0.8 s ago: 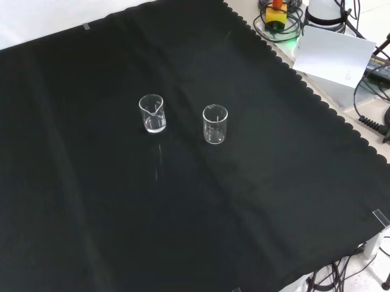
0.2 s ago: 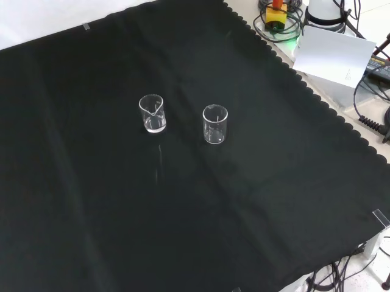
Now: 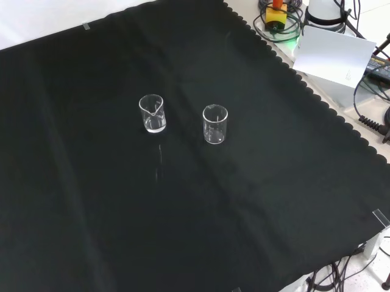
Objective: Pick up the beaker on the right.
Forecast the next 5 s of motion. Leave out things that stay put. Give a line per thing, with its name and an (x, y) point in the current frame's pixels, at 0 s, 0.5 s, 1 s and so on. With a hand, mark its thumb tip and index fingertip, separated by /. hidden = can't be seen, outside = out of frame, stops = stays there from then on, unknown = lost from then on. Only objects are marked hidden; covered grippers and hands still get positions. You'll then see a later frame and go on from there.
robot hand: outside outside outside (183, 21)/(138, 14) (176, 46)/(129, 38) (173, 60)/(125, 54) (170, 77)/(121, 74) (170, 88)/(122, 90) (175, 93)/(128, 97) (175, 96)/(128, 100) (171, 102)/(127, 106)

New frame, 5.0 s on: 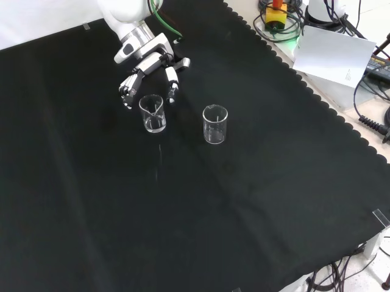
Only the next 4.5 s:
glass beaker with liquid: (153, 114) (153, 114) (153, 114) (153, 114) (151, 114) (149, 113) (148, 113) (149, 114) (154, 112) (158, 105)
robot hand: (171, 102)/(127, 106) (170, 105)/(127, 109) (169, 109)/(129, 113) (169, 112)/(131, 118) (167, 112)/(131, 118) (165, 110)/(130, 118) (165, 110)/(131, 119) (166, 113)/(134, 122) (169, 114)/(139, 121) (175, 109)/(143, 112)

